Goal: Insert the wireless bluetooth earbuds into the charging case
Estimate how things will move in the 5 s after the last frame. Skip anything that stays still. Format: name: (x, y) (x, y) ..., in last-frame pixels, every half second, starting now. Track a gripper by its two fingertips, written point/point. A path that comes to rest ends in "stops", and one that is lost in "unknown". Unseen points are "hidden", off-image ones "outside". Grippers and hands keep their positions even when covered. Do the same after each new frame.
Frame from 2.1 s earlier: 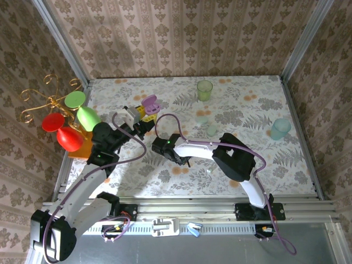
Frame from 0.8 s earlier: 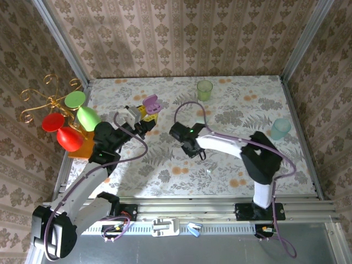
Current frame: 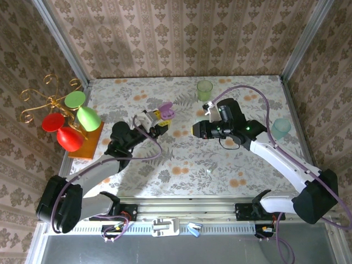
purple charging case: (167, 111) (171, 115) (172, 116) (172, 117) (172, 117) (173, 117) (173, 117) (174, 120) (175, 121) (174, 117) (174, 114)
robot's left gripper: (166, 114)/(170, 119) (169, 117)/(173, 122) (171, 118)/(175, 124) (172, 119)/(176, 125) (171, 118)/(175, 123) (171, 119)/(175, 124) (171, 119)/(175, 124) (174, 122)/(177, 128) (174, 120)/(177, 126) (173, 115)/(177, 121) (173, 113)/(177, 119)
robot's right gripper: (191, 131)/(194, 131) (180, 123)/(182, 123) (171, 118)/(172, 118) (169, 117)/(171, 117) (169, 117)/(171, 117) (168, 119)/(172, 118) (172, 116)/(180, 114) (174, 107)/(181, 105) (179, 117)/(186, 115) (180, 116)/(186, 120) (177, 111)/(179, 115)

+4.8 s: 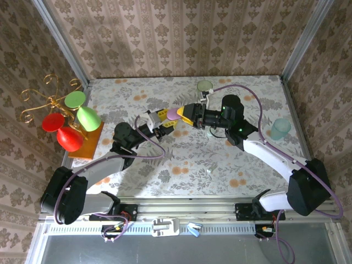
purple charging case: (174, 114) (173, 113) (193, 117) (215, 126) (230, 136) stops
robot's left gripper: (173, 113)/(177, 119) (173, 112)/(177, 118) (168, 111)/(180, 130) (168, 124)/(178, 142) (166, 122)/(177, 140) (159, 117)/(173, 132) (158, 119)/(172, 134) (158, 119)/(172, 133) (161, 120)/(174, 135) (163, 121)/(177, 136) (173, 124)/(185, 140)
robot's right gripper: (178, 112)/(180, 116) (177, 111)/(177, 113) (193, 112)/(194, 114) (226, 128)/(228, 131) (229, 131)/(235, 136) (224, 127)/(237, 133) (207, 127)/(219, 131) (209, 127)/(219, 130) (212, 125)/(219, 127) stops

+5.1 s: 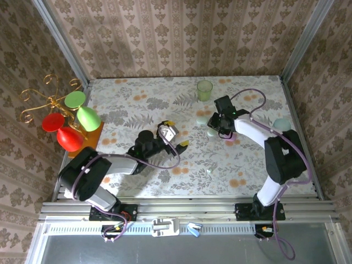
mint green charging case: (212, 131) (209, 130) (205, 129) (203, 129) (203, 129) (202, 129) (202, 129) (200, 128) (189, 124) (184, 127) (185, 131)
robot's left gripper: (175, 124)/(187, 140) (191, 123)/(200, 135) (197, 123)/(204, 133) (199, 124)/(205, 132) (200, 125)/(204, 132) (199, 124)/(205, 134) (201, 126)/(204, 132) (200, 127)/(204, 132) (189, 124)/(192, 130) (185, 127)/(186, 133) (186, 131)/(186, 138)
robot's right gripper: (212, 124)/(217, 127) (208, 123)/(212, 127) (203, 122)/(207, 126) (203, 122)/(207, 126) (203, 121)/(206, 126) (203, 122)/(206, 127) (203, 123)/(206, 127) (202, 121)/(209, 130) (211, 119)/(224, 122) (197, 140)/(208, 126) (186, 137)/(196, 121)

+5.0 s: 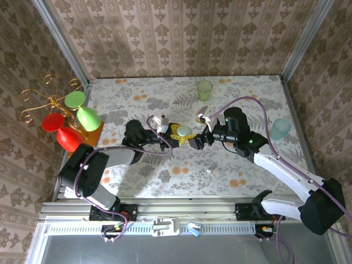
mint green charging case: (185, 131) (184, 130) (184, 130) (183, 130) (181, 129) (179, 127) stops
robot's left gripper: (186, 131)/(186, 138) (185, 132)/(186, 138) (185, 131)/(186, 137) (185, 132)/(186, 138) (186, 133)/(186, 140) (181, 130)/(181, 136) (179, 128)/(180, 134) stops
robot's right gripper: (186, 137)/(196, 121) (187, 135)/(197, 121) (187, 132)/(197, 120) (187, 129)/(198, 118) (188, 125)/(200, 114) (205, 127)/(221, 119) (216, 154)/(227, 162) (209, 163)/(217, 171) (206, 165)/(212, 171) (205, 165)/(208, 169) (205, 167)/(207, 169)

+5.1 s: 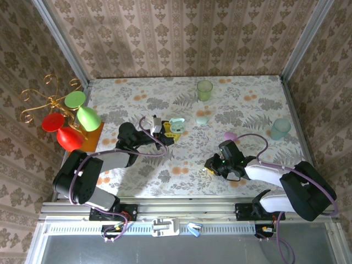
mint green earbud: (205, 169) (206, 164) hidden hidden hidden (181, 131) stops
robot's right gripper: (205, 166)/(207, 168) (207, 161)/(209, 162) (215, 153)/(217, 153) (217, 144)/(219, 144) (201, 132)/(203, 131) (185, 130)/(186, 128) (183, 129)/(183, 129) (182, 128)/(183, 128) (183, 129)/(184, 128) (181, 127)/(183, 125) (183, 130)/(184, 128)

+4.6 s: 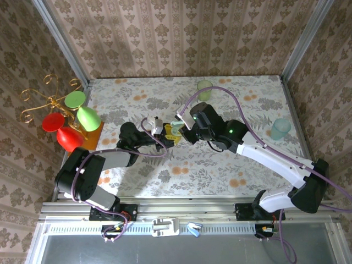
mint green charging case: (178, 129) (178, 128) (178, 128) (176, 126) (171, 123) (166, 120) (163, 119) stops
mint green earbud: (179, 130) (179, 131) (179, 131) (178, 130) (173, 127) (169, 124) (167, 122) stops
robot's left gripper: (180, 131)/(181, 137) (180, 131)/(181, 137) (180, 131)/(181, 137) (178, 128)/(178, 134) (174, 124)/(175, 131) (166, 120)/(168, 127) stops
robot's right gripper: (181, 128)/(183, 126) (182, 131)/(185, 127) (179, 131)/(185, 125) (203, 118)/(213, 116) (181, 133)/(190, 133) (150, 136)/(159, 135) (145, 145)/(153, 142) (147, 144)/(152, 142) (149, 144)/(152, 143) (173, 148)/(177, 147) (192, 160)/(197, 158)

